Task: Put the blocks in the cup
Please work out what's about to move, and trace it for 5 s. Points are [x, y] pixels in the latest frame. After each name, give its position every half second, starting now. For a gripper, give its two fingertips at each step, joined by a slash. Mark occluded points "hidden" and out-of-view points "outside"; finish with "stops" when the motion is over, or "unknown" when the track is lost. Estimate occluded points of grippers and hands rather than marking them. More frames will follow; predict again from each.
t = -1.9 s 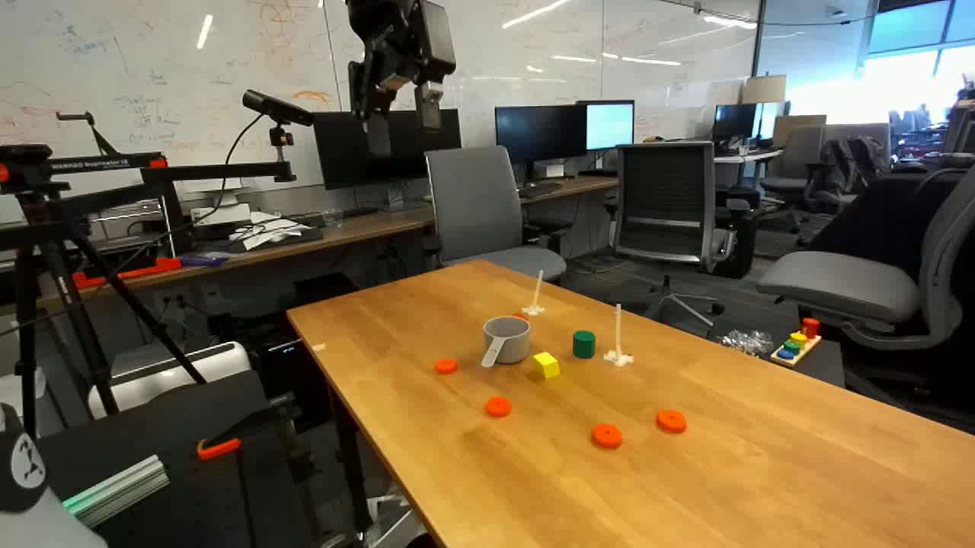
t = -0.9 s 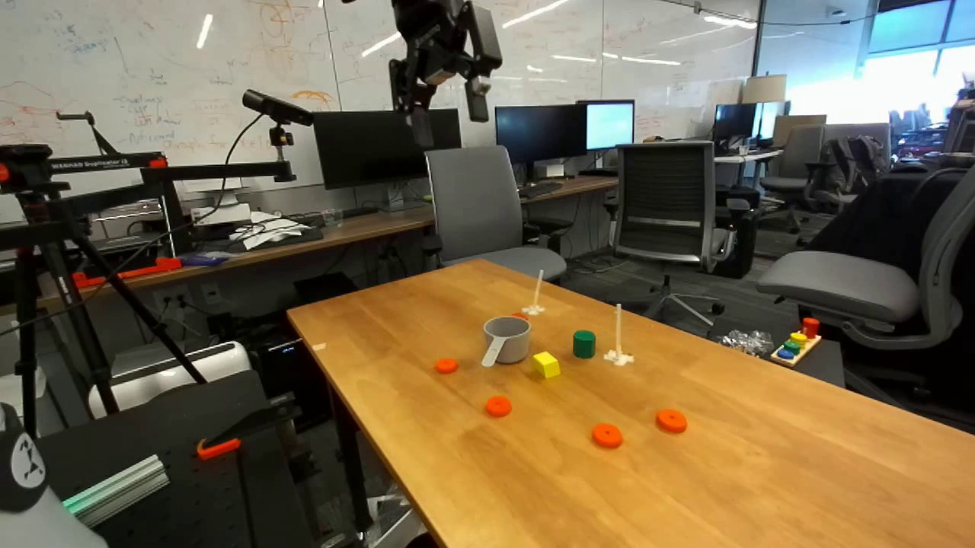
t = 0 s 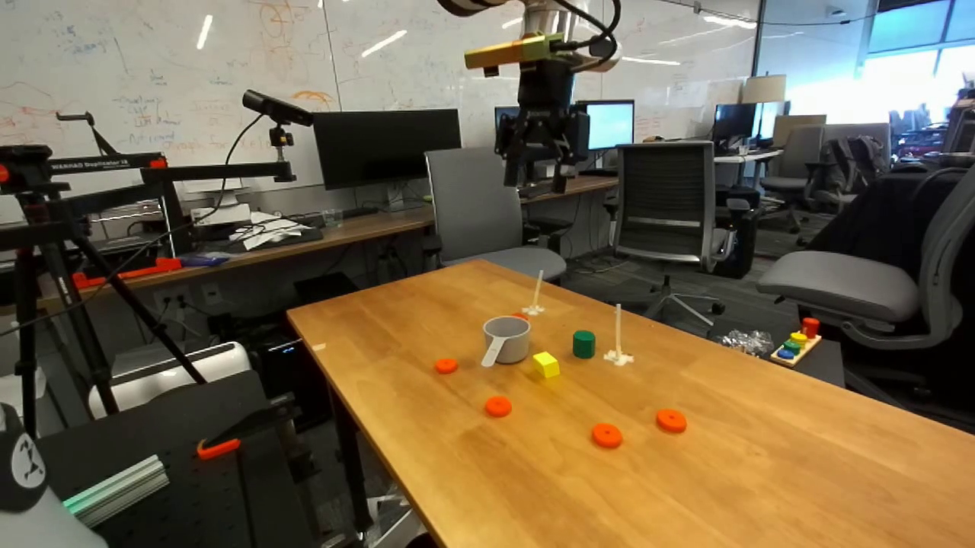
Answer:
gripper: [559, 194]/[514, 188] [559, 197]/[515, 191] [570, 256]/[528, 244] [587, 287]/[547, 273] [585, 291]/[547, 277] [602, 287]/[561, 277] [609, 282]/[570, 274] [615, 297]/[575, 288] [610, 319]/[570, 307] [612, 324]/[572, 311] [618, 331]/[578, 318]

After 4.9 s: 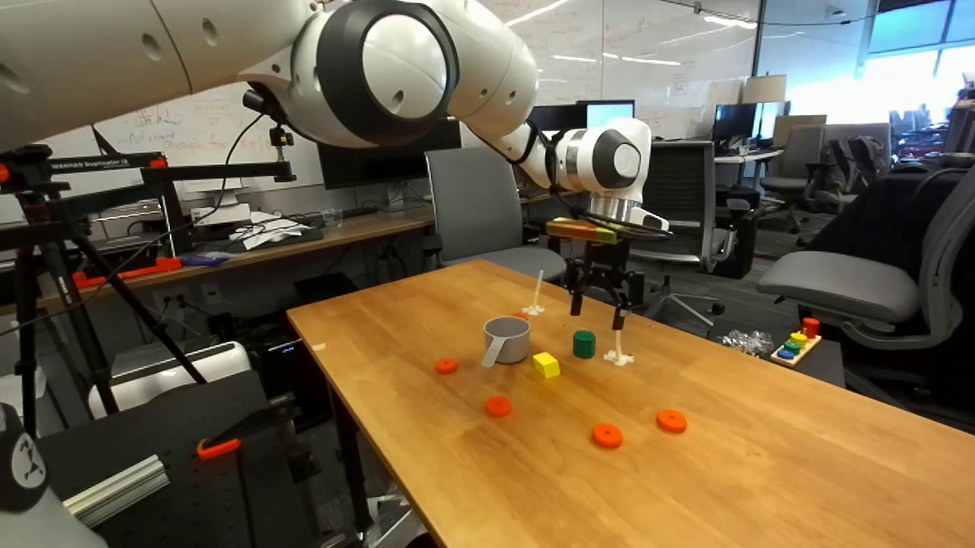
green cylinder block: [583, 344] [583, 344] [585, 344] [587, 343] [585, 315] [565, 288] [543, 281] [524, 283] [505, 284] [498, 272] [505, 276]
gripper: [618, 330]/[578, 317] [615, 340]/[576, 327] [601, 343]/[570, 332] [599, 342]/[581, 335] [602, 316]/[584, 310] [578, 281]/[561, 275] [555, 280]/[540, 275] [528, 296]/[514, 291] [515, 287]/[501, 283] [505, 260]/[490, 257] [519, 269]/[503, 267]

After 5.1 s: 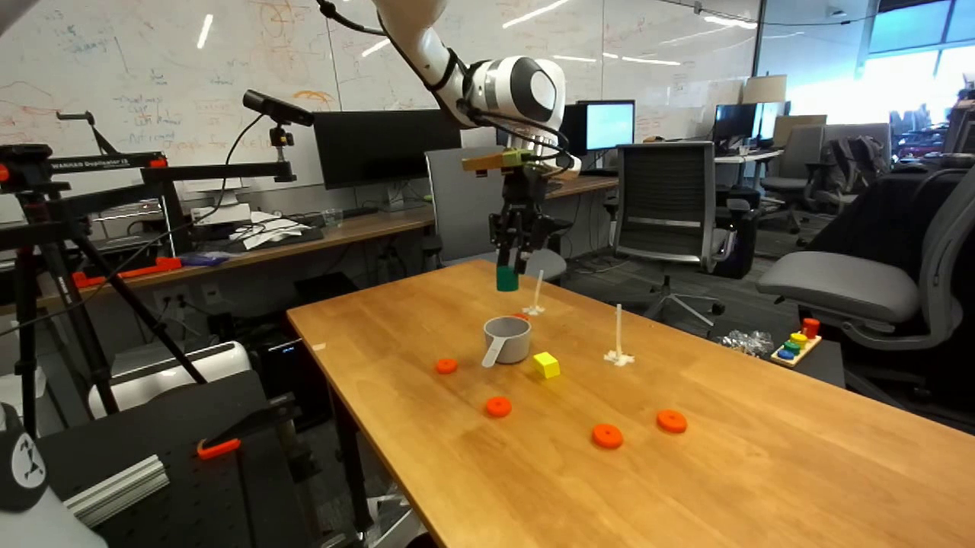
green cylinder block: [507, 279] [497, 318] [506, 312] [508, 307] [512, 306] [508, 324] [504, 339] stops
gripper: [520, 274]/[504, 271] [511, 315]/[495, 311] [520, 307]/[503, 305] [522, 301]/[505, 298] [525, 299]/[507, 297] [526, 302]/[506, 300] [539, 297]/[498, 293] [551, 300]/[511, 294] [554, 311]/[513, 297] [583, 303]/[549, 284] [579, 310]/[546, 290]

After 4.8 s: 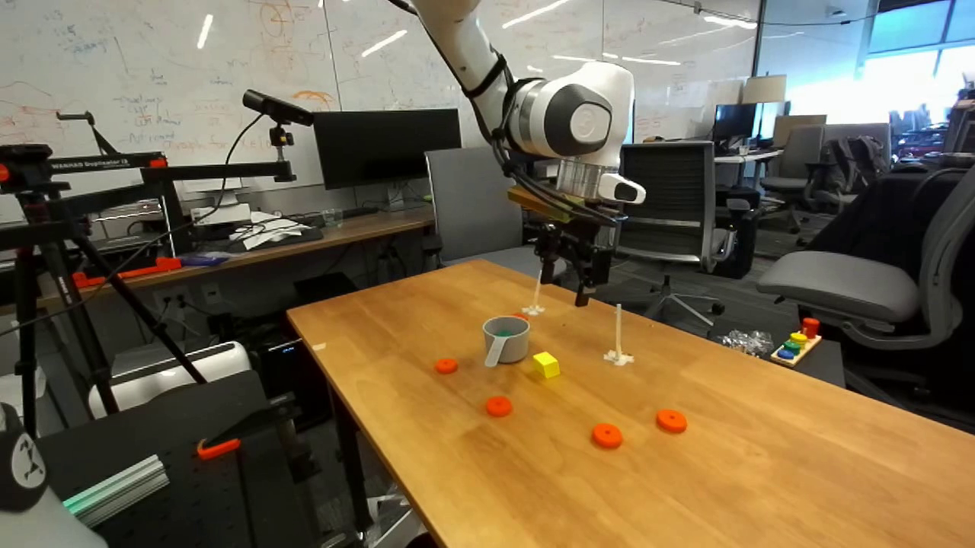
yellow cube block: [545, 365] [545, 365] [545, 365] [545, 365] [545, 365] [545, 365] [548, 364] [547, 347] [537, 325] [527, 319] [516, 314]
gripper: [581, 306]/[547, 286] [569, 327]/[538, 306] [567, 345]/[537, 323] [565, 359]/[536, 336] [565, 367]/[536, 343] [563, 373]/[535, 349] [555, 372]/[543, 362] [555, 354]/[544, 345] [543, 320]/[531, 313] [537, 307]/[525, 300] [522, 317]/[511, 310]

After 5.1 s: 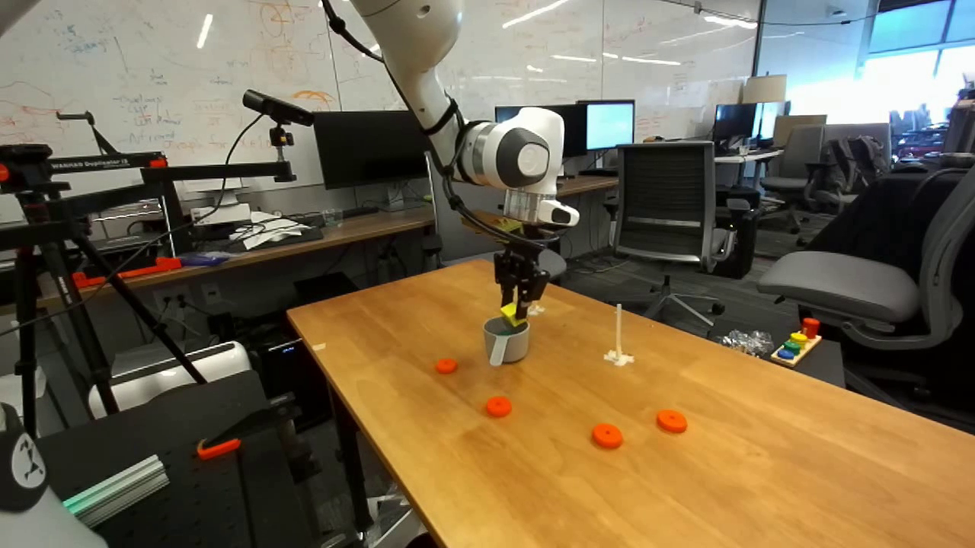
red block: [518, 324] [518, 324] [518, 324] [518, 324] [518, 324] [518, 324] [519, 318] [522, 304] [526, 283] [514, 293] [504, 302]
gripper: [521, 318]/[508, 310] [529, 319]/[502, 303] [543, 303]/[513, 290] [552, 300]/[519, 289] [541, 321]/[509, 309] [526, 333]/[499, 322] [524, 330]/[511, 325] [533, 313]/[520, 308] [535, 291]/[523, 287] [524, 300]/[512, 295] [511, 312]/[500, 307]

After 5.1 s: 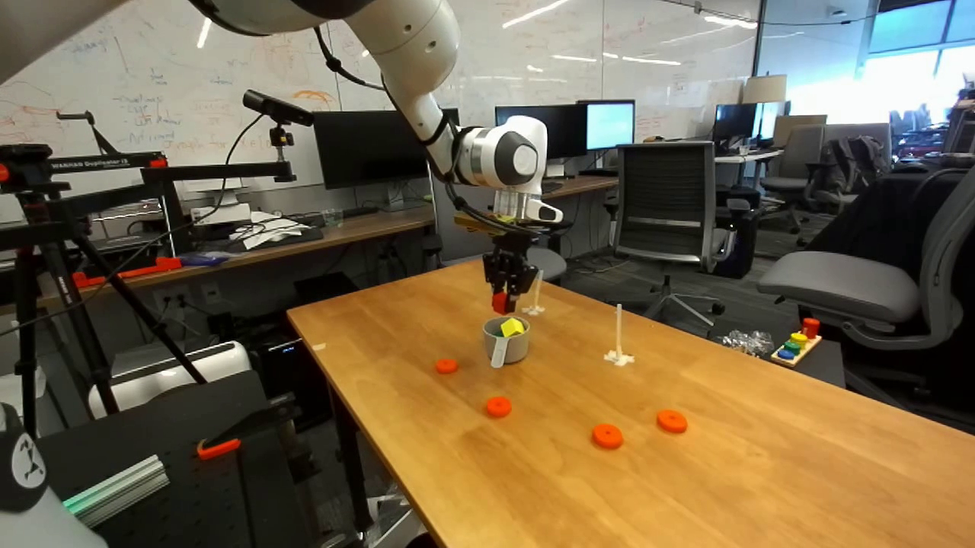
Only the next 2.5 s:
red block: [503, 303] [485, 314] [487, 318] [493, 312] [497, 317] [497, 330]
gripper: [510, 312]/[498, 307] [491, 325]/[480, 319] [495, 329]/[483, 324] [501, 322]/[490, 316] [508, 322]/[492, 315] [523, 317]/[493, 304]

